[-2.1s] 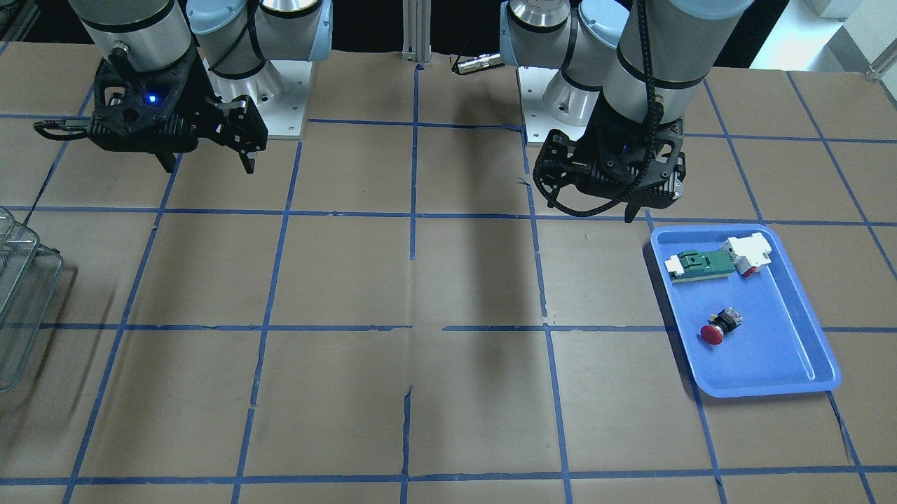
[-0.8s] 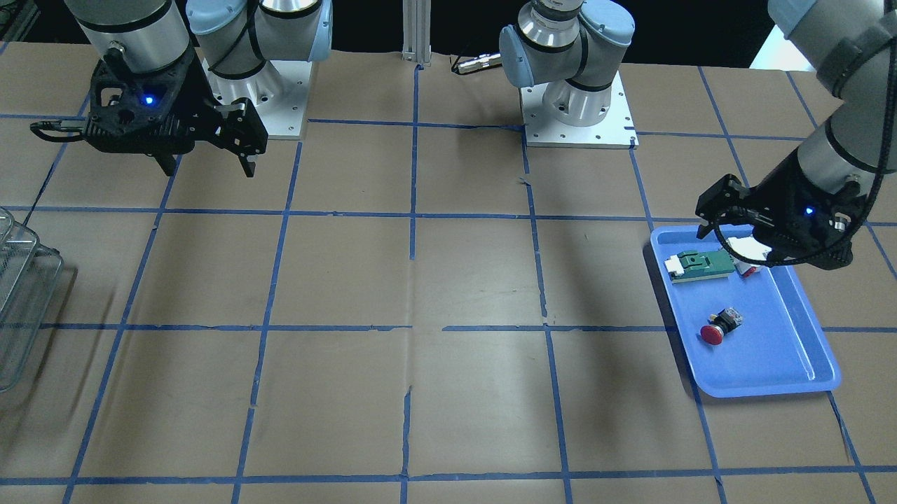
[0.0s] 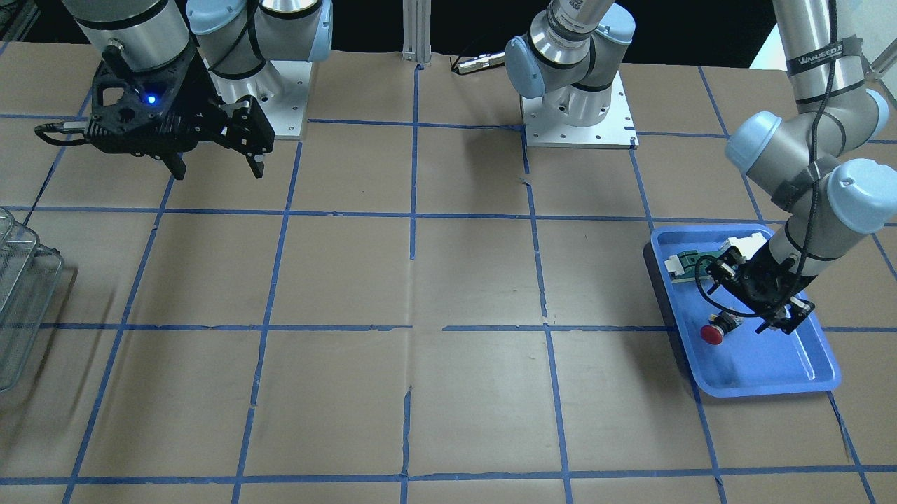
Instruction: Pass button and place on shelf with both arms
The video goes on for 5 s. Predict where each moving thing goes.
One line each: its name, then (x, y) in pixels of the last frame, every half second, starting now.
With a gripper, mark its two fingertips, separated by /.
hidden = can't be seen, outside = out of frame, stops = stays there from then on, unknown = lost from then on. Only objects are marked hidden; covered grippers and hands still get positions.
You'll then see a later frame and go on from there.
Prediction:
red push button: (720, 326) (720, 326) (716, 326) (665, 330) (597, 327) (459, 293) (409, 259) (358, 225) (311, 192) (304, 176) (296, 160)
robot's left gripper: (755, 329)/(711, 294) (736, 334)/(699, 299) (736, 327)/(713, 306) (727, 337)/(711, 318) (622, 338)/(612, 314) (471, 309)/(469, 283) (369, 263)/(374, 238) (342, 236)/(348, 212) (331, 223)/(337, 199) (322, 204)/(329, 181) (312, 186)/(320, 164)
robot's right gripper: (260, 172)/(188, 173) (251, 175)/(179, 175) (252, 175)/(179, 175) (252, 174)/(180, 174) (253, 173)/(181, 173) (257, 168)/(183, 179) (285, 148)/(218, 179) (281, 125)/(239, 164) (295, 103)/(259, 158) (283, 111)/(254, 168) (285, 108)/(255, 170)

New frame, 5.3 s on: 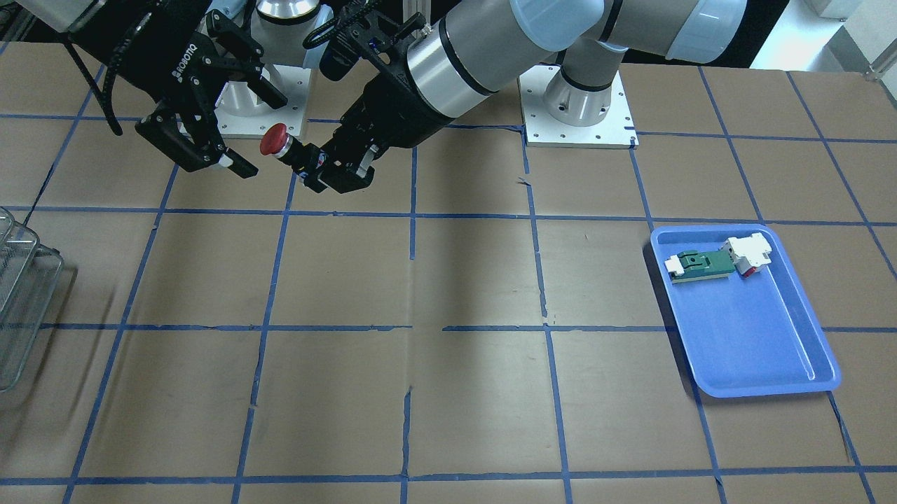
red push button: (292, 150) (292, 147) (293, 143) (294, 140) (279, 151) (265, 161) hidden hidden hidden hidden hidden
robot's left gripper: (311, 184)/(319, 161) (311, 182)/(320, 159) (313, 181)/(321, 159) (312, 178)/(321, 155) (318, 179)/(331, 142) (374, 187)/(378, 134) (492, 233)/(466, 180) (587, 250)/(536, 205) (606, 240)/(540, 215) (611, 213)/(544, 205) (621, 198)/(554, 194)
robot's right gripper: (285, 106)/(257, 169) (292, 106)/(266, 169) (303, 104)/(281, 165) (305, 125)/(296, 153) (305, 125)/(296, 152) (263, 151)/(251, 177) (58, 220)/(33, 244) outside outside outside outside

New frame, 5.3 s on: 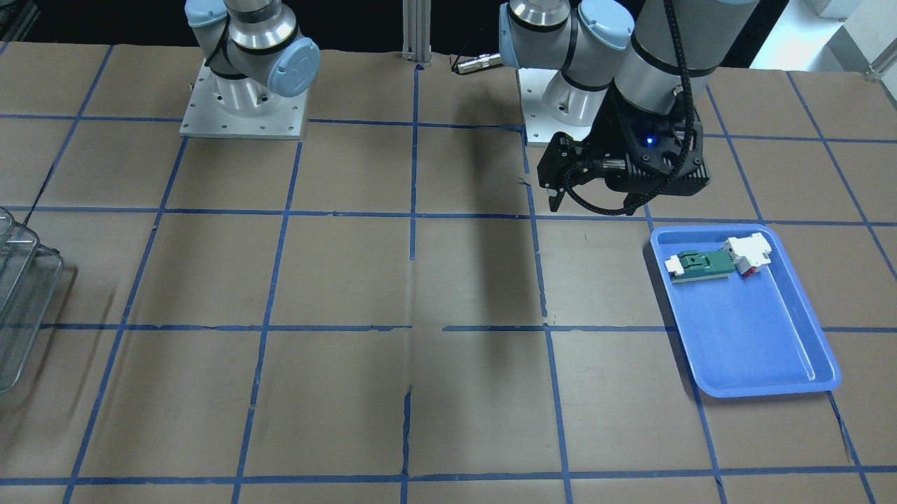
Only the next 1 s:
robot's right gripper: outside (133, 149)/(54, 170) (230, 153)/(158, 152)

